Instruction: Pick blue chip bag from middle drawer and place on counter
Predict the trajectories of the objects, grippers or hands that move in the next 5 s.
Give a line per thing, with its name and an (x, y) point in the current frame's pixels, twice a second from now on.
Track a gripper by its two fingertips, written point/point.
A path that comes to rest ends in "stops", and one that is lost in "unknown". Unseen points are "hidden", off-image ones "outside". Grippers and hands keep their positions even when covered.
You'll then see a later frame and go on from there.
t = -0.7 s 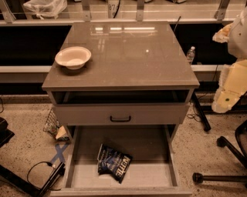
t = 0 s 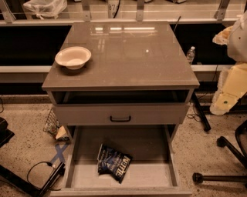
robot gripper: (213, 40)/(213, 112) (209, 69)/(204, 136) (200, 100)/(191, 161) (196, 103)/(183, 160) (192, 104)/(177, 159) (182, 108)/(167, 162) (159, 120)/(144, 169) (138, 129)/(124, 172) (128, 133)/(113, 171) (121, 138)/(105, 174) (115, 142)/(103, 171)

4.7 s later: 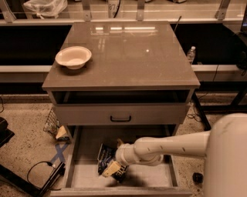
blue chip bag: (113, 162) (113, 161) (112, 160) (114, 157) (128, 145) (150, 121) (169, 95) (165, 66) (149, 50) (129, 41) (120, 40)
robot gripper: (118, 140)/(103, 175) (114, 144)/(102, 169) (109, 147)/(102, 163) (109, 146)/(105, 155) (124, 133)/(120, 141) (148, 107)/(143, 115) (167, 79)/(161, 87) (165, 48)/(158, 56) (149, 33)/(142, 41) (127, 26)/(121, 34) (118, 26)/(113, 33)

